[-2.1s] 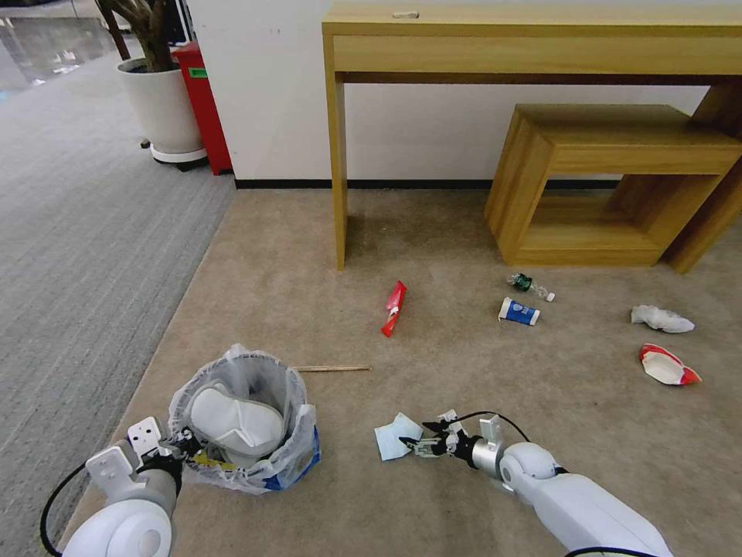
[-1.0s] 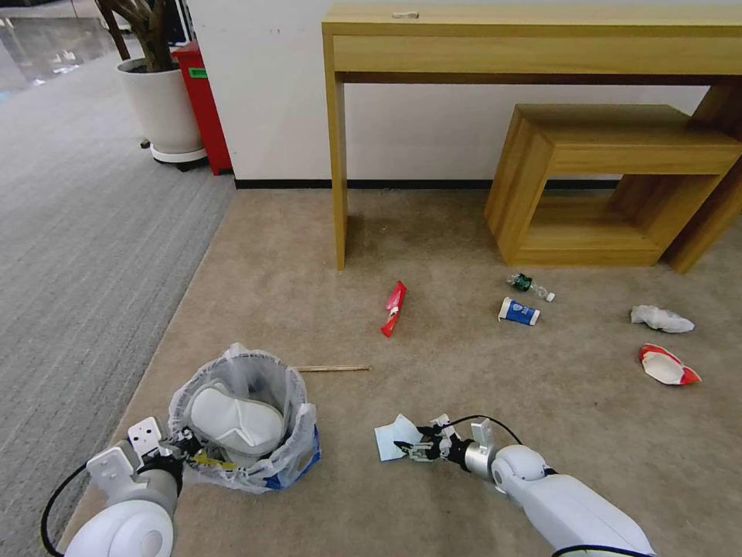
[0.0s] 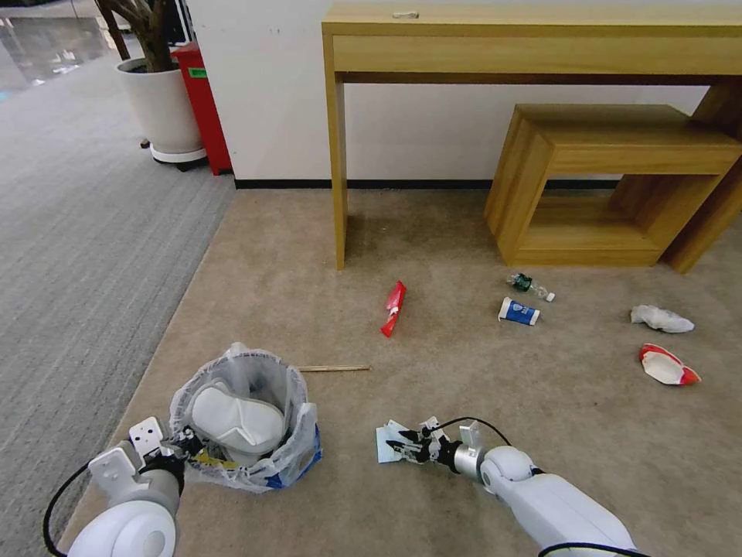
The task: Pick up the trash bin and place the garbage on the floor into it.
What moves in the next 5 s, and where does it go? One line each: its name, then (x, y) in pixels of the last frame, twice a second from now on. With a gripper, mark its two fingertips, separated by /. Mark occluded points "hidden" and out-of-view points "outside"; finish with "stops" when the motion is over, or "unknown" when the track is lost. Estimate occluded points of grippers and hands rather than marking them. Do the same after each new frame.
trash bin with plastic liner: (246, 420) (250, 423) (256, 427) (264, 431) (271, 435) (276, 433) (279, 432) (281, 434) (280, 437) (279, 431) (280, 429)
light blue face mask: (398, 441) (405, 438) (418, 433) (412, 399) (401, 357) (352, 370) (300, 385) (286, 404) (283, 414) (285, 421) (288, 427)
robot's left gripper: (191, 428)/(191, 428) (194, 428)/(194, 427) (200, 431)/(200, 431) (213, 437)/(213, 437) (218, 439)/(218, 439) (226, 440)/(226, 440) (229, 443)/(230, 443) (229, 441)/(229, 440) (227, 433)/(228, 433) (226, 428)/(226, 428) (227, 426)/(227, 426)
robot's right gripper: (400, 434)/(389, 443) (399, 440)/(399, 440) (412, 437)/(412, 437) (426, 389)/(426, 389) (406, 359)/(406, 359) (359, 369)/(359, 369) (302, 387)/(302, 387) (285, 408)/(285, 408) (288, 411)/(288, 411) (290, 420)/(290, 421) (292, 424)/(292, 424)

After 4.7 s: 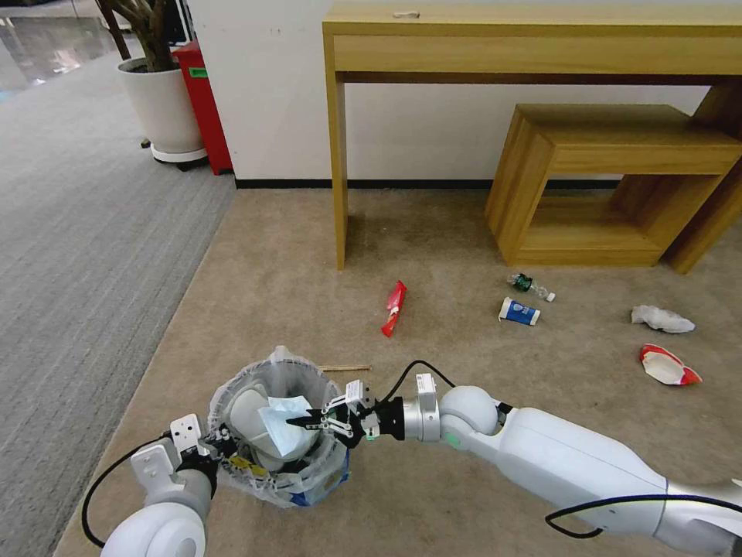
trash bin with plastic liner: (278, 429) (281, 428) (284, 429) (281, 429) (274, 427) (264, 427) (262, 429) (262, 428) (262, 426) (261, 423) (260, 419)
light blue face mask: (286, 425) (289, 428) (301, 436) (306, 440) (306, 440) (297, 440) (294, 443) (296, 441) (296, 439) (294, 436) (293, 432)
wooden stick: (329, 368) (329, 368) (329, 368) (329, 368) (329, 368) (329, 368) (329, 368) (329, 368) (343, 369) (352, 369) (354, 369)
robot's left gripper: (226, 426)/(226, 426) (228, 425)/(228, 425) (231, 425)/(232, 425) (232, 429)/(232, 428) (222, 425)/(223, 425) (208, 425)/(208, 425) (208, 428)/(208, 428) (208, 426)/(208, 426) (207, 425)/(208, 425) (206, 423)/(206, 423) (205, 420)/(205, 420)
robot's right gripper: (291, 422)/(291, 422) (293, 422)/(292, 427) (294, 409)/(286, 445) (302, 377)/(286, 427) (355, 284)/(324, 311) (453, 269)/(414, 279) (503, 297)/(460, 304) (507, 294)/(463, 302) (507, 295)/(463, 303) (510, 294)/(465, 302) (565, 297)/(514, 299)

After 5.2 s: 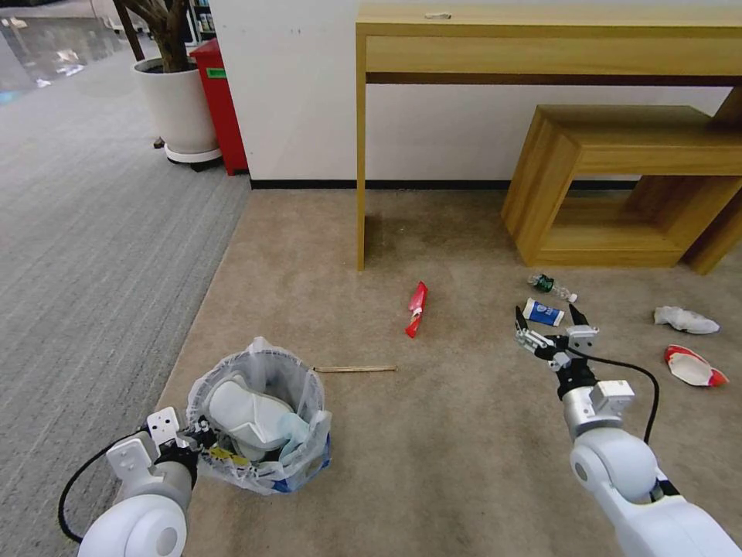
trash bin with plastic liner: (260, 418) (257, 415) (256, 413) (244, 410) (232, 408) stops
light blue face mask: (292, 431) (291, 427) (291, 426) (280, 422) (270, 418) stops
wooden stick: (354, 369) (354, 369) (354, 369) (354, 369) (354, 369) (361, 369) (366, 369) (367, 377) (367, 389) (367, 402) (368, 414)
robot's left gripper: (205, 419)/(206, 418) (203, 415)/(203, 415) (202, 413)/(203, 413) (177, 410)/(177, 410) (173, 409)/(174, 409) stops
robot's right gripper: (570, 303)/(518, 305) (564, 321)/(511, 324) (565, 322)/(512, 325) (563, 320)/(510, 324) (561, 324)/(508, 328) (560, 326)/(507, 329) (555, 327)/(503, 330) stops

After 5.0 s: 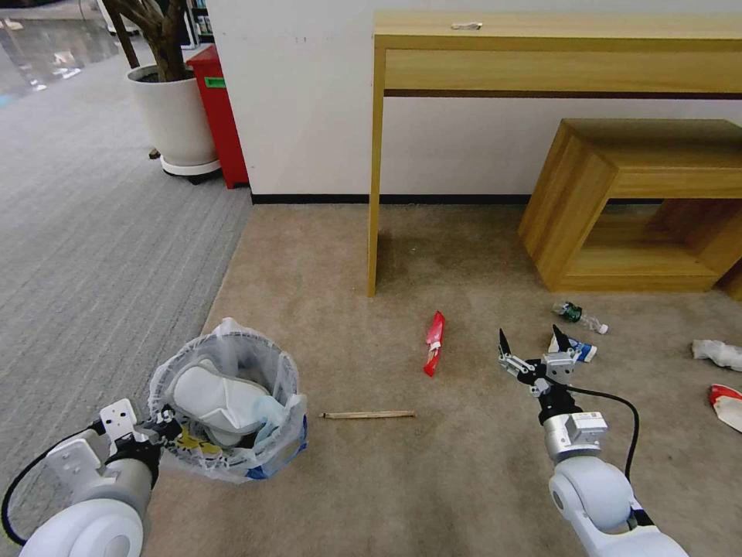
trash bin with plastic liner: (228, 404) (228, 404) (228, 404) (228, 404) (228, 404) (230, 405) (236, 412) stops
wooden stick: (368, 414) (368, 430) (368, 442) (368, 449) (368, 456) stops
robot's left gripper: (172, 406)/(172, 406) (171, 406)/(171, 406) (171, 406)/(171, 406) (171, 407)/(171, 407) (171, 407)/(172, 406) (173, 408)/(173, 408) (181, 414)/(181, 414) (183, 416)/(183, 416) (186, 417)/(187, 417) (184, 417)/(184, 417) (180, 418)/(180, 418)
robot's right gripper: (554, 328)/(501, 332) (552, 329)/(500, 333) (551, 329)/(499, 333) (548, 326)/(497, 331) (547, 327)/(496, 332) (520, 319)/(473, 333) (465, 327)/(434, 366) (457, 365)/(440, 415) (467, 402)/(457, 453) (467, 417)/(458, 466) (456, 420)/(446, 465)

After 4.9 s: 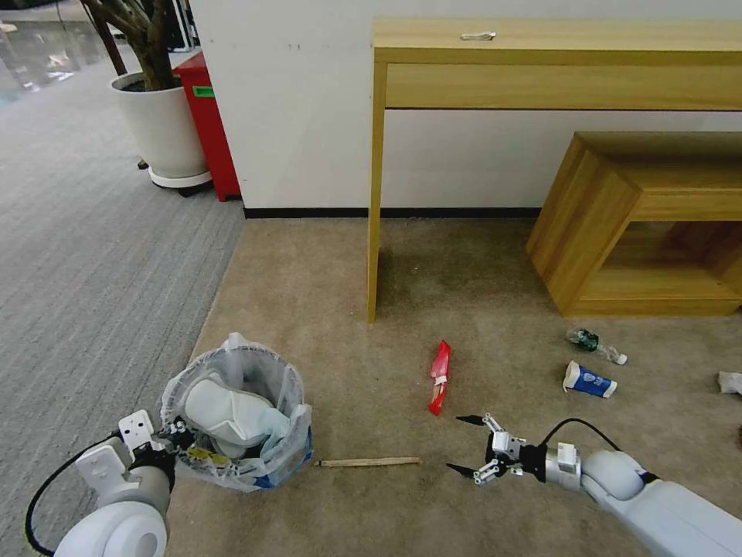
robot's right gripper: (458, 420)/(449, 466) (449, 420)/(440, 463) (441, 419)/(434, 460) (435, 421)/(429, 460) (431, 425)/(426, 464) (420, 427)/(415, 465) (402, 434)/(397, 472) (401, 449)/(397, 487) (411, 457)/(406, 495) (413, 455)/(407, 493) (407, 457)/(403, 482)

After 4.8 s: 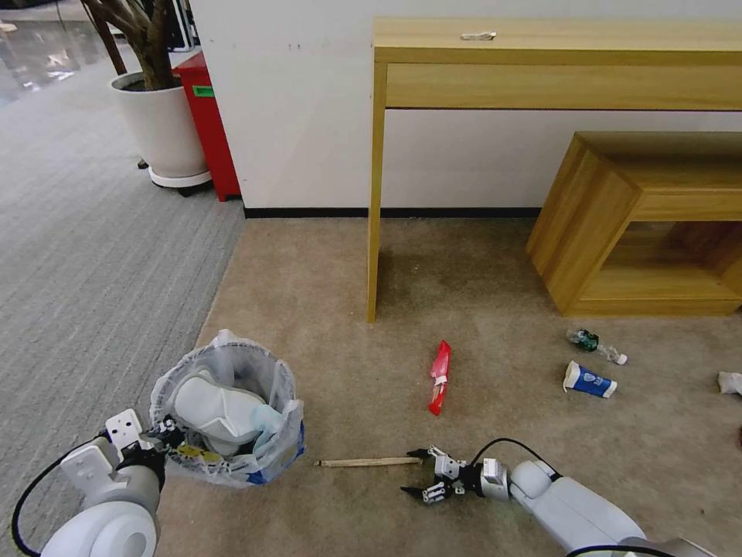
trash bin with plastic liner: (228, 411) (230, 411) (231, 411) (233, 413) (236, 416) (239, 419) (246, 422) (253, 425) (260, 427) (265, 430) (269, 431)
light blue face mask: (267, 421) (268, 421) (269, 421) (270, 423) (272, 426) (274, 429) (280, 433) (286, 436) (291, 440) (296, 442) (299, 443)
wooden stick: (369, 462) (369, 459) (370, 457) (377, 448) (388, 434) (399, 420) (411, 388) (395, 348) (356, 320) (306, 314) (258, 330)
robot's left gripper: (172, 416)/(172, 416) (172, 416)/(173, 416) (175, 416)/(175, 416) (176, 416)/(176, 415) (181, 420)/(181, 420) (185, 421)/(185, 421) (192, 425)/(192, 425) (198, 425)/(199, 425) (206, 427)/(207, 427) (213, 428)/(213, 428) (213, 429)/(213, 429)
robot's right gripper: (410, 455)/(405, 488) (408, 458)/(405, 479) (410, 465)/(409, 471) (408, 469)/(408, 469) (417, 454)/(417, 454) (436, 443)/(436, 443) (453, 411)/(453, 411) (433, 376)/(433, 376) (396, 361)/(396, 361) (355, 360)/(355, 360) (319, 371)/(319, 371)

